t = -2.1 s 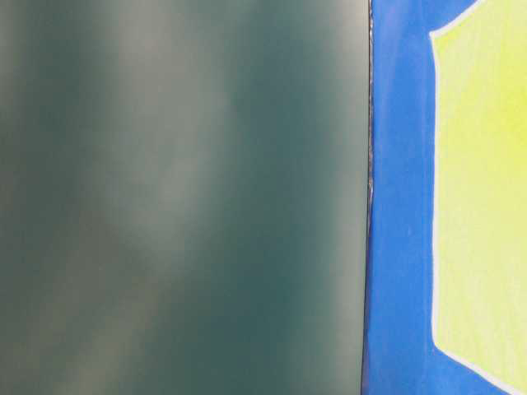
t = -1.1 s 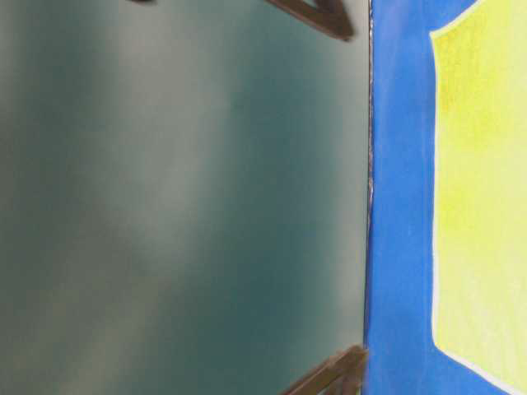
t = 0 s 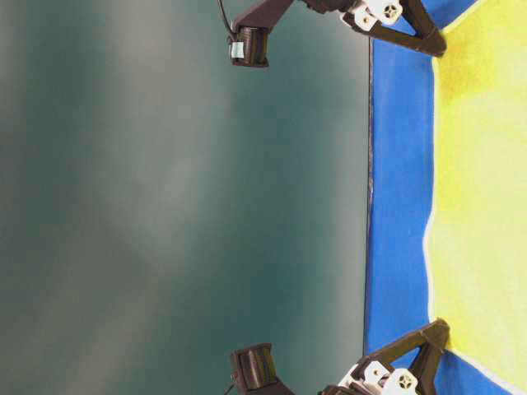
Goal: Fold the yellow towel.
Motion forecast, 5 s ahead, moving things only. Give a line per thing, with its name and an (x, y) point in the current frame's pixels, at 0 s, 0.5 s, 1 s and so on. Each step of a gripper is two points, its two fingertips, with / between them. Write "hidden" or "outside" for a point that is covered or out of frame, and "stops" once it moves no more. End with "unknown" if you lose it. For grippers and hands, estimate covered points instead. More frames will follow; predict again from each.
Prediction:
yellow towel: (481, 195) (469, 190) (473, 180) (512, 185) (523, 193) (523, 193) (523, 193) (523, 193) (523, 166) (482, 181) (438, 199)
left gripper: (441, 321)/(446, 326) (420, 330)/(426, 336) (436, 350)/(443, 358) outside outside outside (502, 368)/(511, 379) (510, 374)/(515, 383) outside outside (354, 385)/(362, 391)
right gripper: (439, 55)/(445, 49) (406, 53)/(412, 48) (402, 29)/(408, 23) outside outside outside outside outside (511, 6)/(515, 1) outside outside

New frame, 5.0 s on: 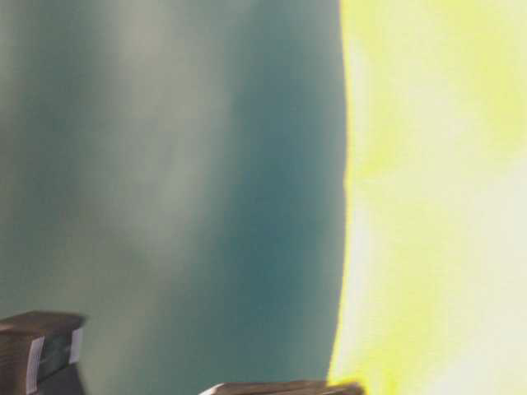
yellow towel: (436, 200) (424, 161) (413, 122) (407, 80) (428, 28) (482, 13) (470, 85) (467, 104) (469, 116) (471, 127) (472, 130)
left gripper: (354, 385)/(362, 391) (344, 261)/(355, 271) (333, 138)/(348, 151) (332, 32)/(348, 45) (373, 0)/(385, 0) (525, 1)/(525, 1) (525, 108)/(525, 117) (525, 126)/(525, 138) (509, 149)/(525, 161) (417, 222)/(443, 244) (310, 294)/(332, 330)
right gripper: outside outside outside (276, 151)/(282, 146) outside (334, 65)/(340, 58) (355, 134)/(362, 128) (372, 168)/(379, 163) (371, 174)/(378, 168) (313, 110)/(321, 104) (245, 30)/(254, 23)

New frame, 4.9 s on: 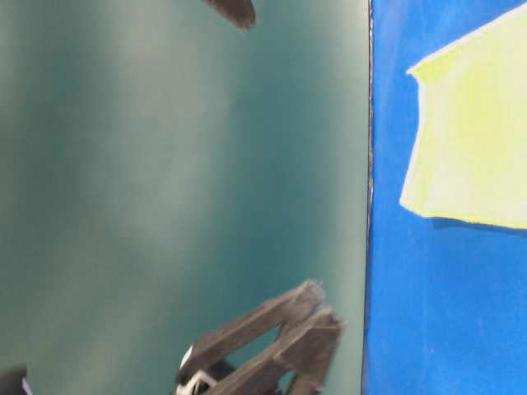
yellow towel: (472, 130) (472, 130) (472, 129) (473, 128) (474, 127) (474, 127) (462, 128) (456, 125) (459, 122) (506, 113) (507, 115)
left gripper: (315, 285)/(339, 321) (292, 325)/(310, 358) (313, 312)/(327, 338) (362, 267)/(373, 284) (411, 221)/(418, 230) (427, 204)/(432, 210) (399, 201)/(405, 207) (388, 203)/(394, 209) (414, 214)/(421, 220) (525, 242)/(525, 251) (525, 250)/(525, 260)
right gripper: (245, 30)/(254, 23) outside outside outside (433, 77)/(439, 71) (432, 77)/(437, 71) (403, 83)/(409, 77) (387, 81)/(393, 75) (402, 41)/(408, 35) (485, 0)/(492, 0) outside

